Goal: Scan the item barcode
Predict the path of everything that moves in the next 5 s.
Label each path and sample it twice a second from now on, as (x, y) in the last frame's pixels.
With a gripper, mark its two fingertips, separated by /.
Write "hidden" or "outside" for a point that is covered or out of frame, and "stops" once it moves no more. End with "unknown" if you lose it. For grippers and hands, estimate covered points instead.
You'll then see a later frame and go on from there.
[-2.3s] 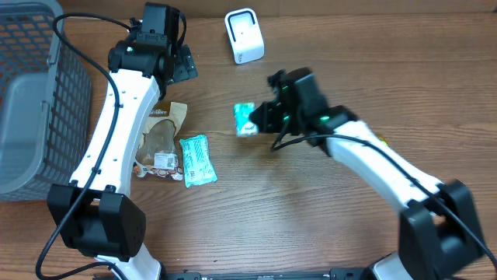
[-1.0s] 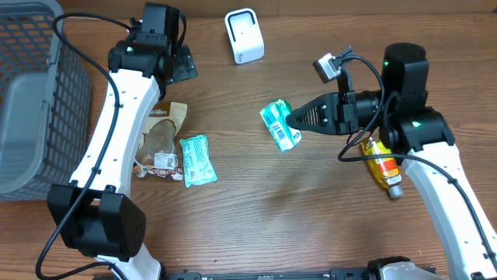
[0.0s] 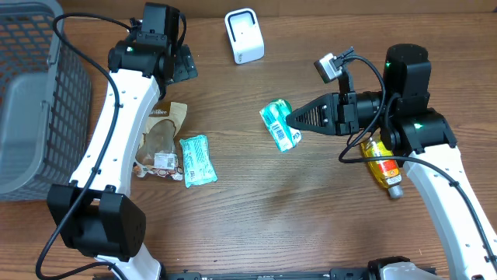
small teal tissue pack: (280, 127) (280, 126) (280, 126) (279, 124) (284, 115) (312, 124) (312, 124) (313, 120) (316, 85) (308, 16) hidden
robot's right gripper: (289, 121)/(289, 121) (289, 121)/(289, 121) (289, 121)/(289, 121) (288, 119)/(288, 119) (296, 116)/(296, 116) (321, 123)/(321, 123) (320, 123)/(320, 123) (320, 123)/(320, 123) (330, 82)/(330, 82) outside (265, 4)/(265, 4)

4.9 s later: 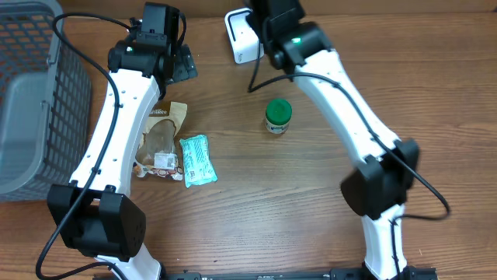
small teal tissue pack: hidden hidden hidden hidden hidden (370, 103) (366, 111) (360, 122) (360, 124) (360, 124) hidden
robot's right gripper: (271, 3)/(271, 3) (254, 9)/(254, 9) (249, 18)/(249, 18) (252, 18)/(252, 18) (307, 12)/(307, 12) (373, 85)/(373, 85) (373, 105)/(373, 105) (353, 110)/(386, 117) (336, 92)/(374, 96) (288, 91)/(326, 98) (266, 95)/(304, 103)

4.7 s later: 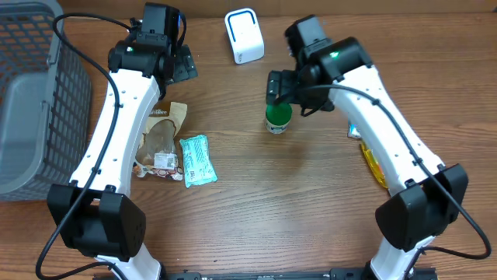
jar with green lid: (278, 116) (278, 116) (278, 116) (278, 116) (278, 116) (278, 116) (278, 116) (276, 129) (274, 139) (273, 144) (273, 144)
robot's right gripper: (271, 98)/(310, 104) (264, 93)/(300, 103) (262, 93)/(293, 114) (261, 92)/(290, 116) (270, 87)/(299, 111) (276, 76)/(305, 100) (290, 83)/(291, 84) (278, 102)/(278, 102) (274, 121)/(274, 121) (260, 126)/(260, 126) (299, 117)/(299, 117)

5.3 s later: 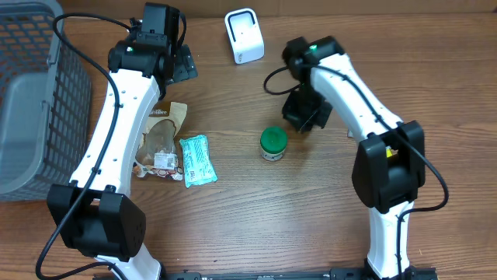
jar with green lid: (273, 144) (266, 145) (265, 149) (266, 152) (266, 152) (266, 152) (262, 151) (256, 146) (249, 139) stops
robot's right gripper: (301, 132)/(302, 132) (278, 129)/(282, 130) (250, 125)/(263, 130) (252, 116)/(290, 127) (258, 128)/(293, 141) (255, 139)/(288, 153) (252, 149)/(278, 158) (244, 140)/(265, 144) (237, 140)/(267, 137) (235, 140)/(269, 137) (232, 139)/(267, 136)

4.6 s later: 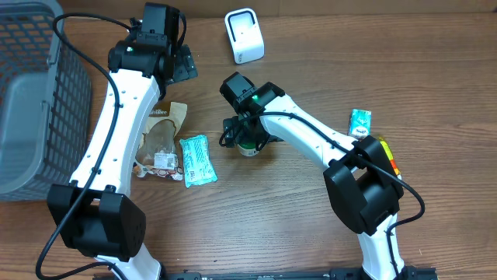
jar with green lid: (249, 139) (249, 139) (253, 140) (259, 140) (276, 128) (273, 125) (266, 125) (266, 124) (277, 89) (252, 34) (242, 14)
robot's right gripper: (235, 140)/(269, 137) (231, 141)/(266, 138) (235, 141)/(264, 138) (242, 141)/(263, 140) (270, 115)/(290, 126) (262, 115)/(277, 133) (258, 114)/(271, 133) (257, 113)/(269, 132) (275, 89)/(292, 101) (241, 31)/(261, 35) (237, 20)/(258, 18)

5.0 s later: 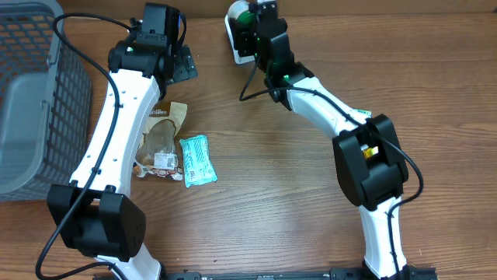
jar with green lid: (242, 14) (244, 9) hidden (322, 121) (322, 135) (322, 144) stops
robot's right gripper: (237, 20)/(258, 18) (237, 18)/(257, 16) (241, 10)/(262, 8) (310, 79)/(334, 79) (314, 139)/(337, 139) (309, 98)/(347, 100) (309, 86)/(347, 89) stops

